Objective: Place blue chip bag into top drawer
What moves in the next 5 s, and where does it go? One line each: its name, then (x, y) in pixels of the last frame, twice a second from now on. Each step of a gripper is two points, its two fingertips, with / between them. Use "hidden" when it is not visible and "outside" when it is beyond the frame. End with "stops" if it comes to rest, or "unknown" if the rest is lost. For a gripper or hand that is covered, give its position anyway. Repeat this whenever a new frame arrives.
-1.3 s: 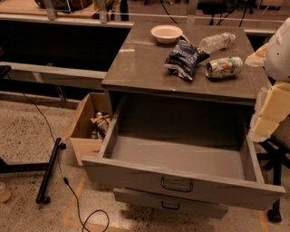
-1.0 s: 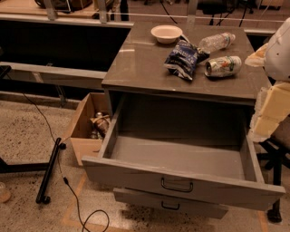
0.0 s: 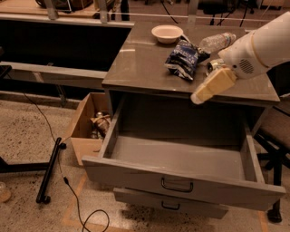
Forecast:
blue chip bag: (185, 58) (185, 58) (185, 58) (185, 58) (184, 58) (183, 57) (179, 56) (176, 57) (181, 64) (186, 73) (184, 95)
robot gripper: (194, 100)/(221, 55) (184, 88)/(213, 53) (174, 76)/(205, 50) (165, 65)/(197, 47) (161, 60)/(191, 45) (159, 58)/(184, 44) (162, 57)/(175, 48) (168, 58)/(172, 52) (177, 66)/(181, 60) (186, 78)/(191, 72) (187, 102)/(192, 95)

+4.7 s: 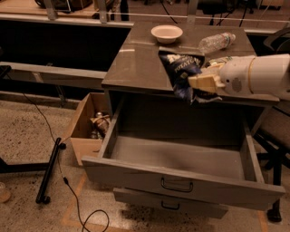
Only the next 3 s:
blue chip bag: (188, 76) (181, 99) (172, 109) (166, 119) (167, 128) (167, 145) (167, 145)
robot gripper: (189, 82)/(195, 75) (183, 105)/(188, 98) (172, 114)/(177, 108) (165, 122)/(169, 117) (165, 130)/(169, 125) (166, 139)/(177, 128) (184, 142)/(198, 133)

